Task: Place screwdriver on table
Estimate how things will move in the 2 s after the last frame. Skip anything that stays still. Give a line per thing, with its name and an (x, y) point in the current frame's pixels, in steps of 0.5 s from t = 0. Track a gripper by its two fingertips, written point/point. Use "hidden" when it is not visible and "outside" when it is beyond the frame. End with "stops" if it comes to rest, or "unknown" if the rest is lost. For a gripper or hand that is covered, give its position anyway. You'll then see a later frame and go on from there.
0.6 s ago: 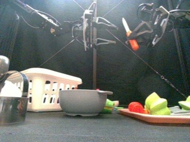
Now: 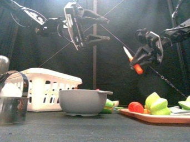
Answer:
orange-handled screwdriver: (134, 61) (140, 83) (136, 96) (136, 107) (136, 107)
left gripper: (109, 21)/(110, 38) (109, 26)/(109, 42) (110, 28)/(110, 44) stops
right gripper: (130, 65)/(132, 68) (138, 87)/(141, 90) (134, 101)/(137, 101) (134, 104)/(140, 105) (134, 104)/(142, 105)

